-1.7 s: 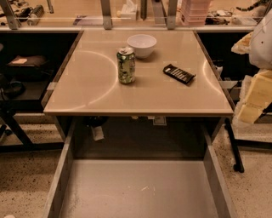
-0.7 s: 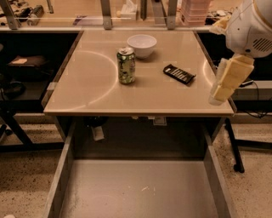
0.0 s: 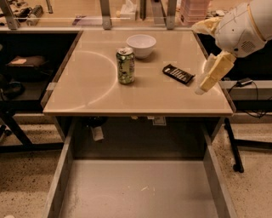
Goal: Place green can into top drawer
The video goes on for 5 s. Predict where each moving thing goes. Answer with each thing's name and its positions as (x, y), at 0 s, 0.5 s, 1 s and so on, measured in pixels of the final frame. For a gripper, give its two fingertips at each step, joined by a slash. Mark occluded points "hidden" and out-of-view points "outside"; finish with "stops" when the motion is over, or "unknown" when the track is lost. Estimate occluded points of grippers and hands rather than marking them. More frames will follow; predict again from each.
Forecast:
robot gripper with yellow fingers: (198, 92)/(193, 28) (189, 95)/(182, 33) (180, 100)/(174, 42) (166, 103)/(164, 48) (144, 98)/(149, 47) (136, 95)/(144, 50) (128, 92)/(139, 53) (124, 90)/(137, 53) (122, 88)/(135, 52) (120, 80)/(131, 57) (120, 77)/(128, 60)

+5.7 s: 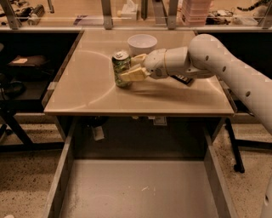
green soda can: (122, 69) (121, 71) (119, 77) (137, 93) (155, 118) (169, 146) (162, 159) (148, 166) (138, 173) (138, 161) (137, 153)
robot gripper with yellow fingers: (120, 77)/(126, 63) (120, 80)/(126, 64) (118, 87)/(124, 68) (137, 105)/(142, 80) (156, 133)/(159, 105) (170, 162)/(171, 132) (164, 174)/(164, 146) (153, 178)/(151, 152) (143, 184)/(140, 159) (142, 172)/(142, 150) (139, 164)/(141, 144)

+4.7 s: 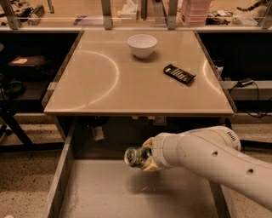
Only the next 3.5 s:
green soda can: (139, 157) (136, 154) (135, 159) (136, 163) (137, 164) stops
robot gripper with yellow fingers: (142, 168)/(142, 146) (138, 165)/(140, 144) (136, 170)/(139, 148) (136, 175)/(139, 152) (137, 175)/(140, 152) (138, 175)/(141, 153) stops

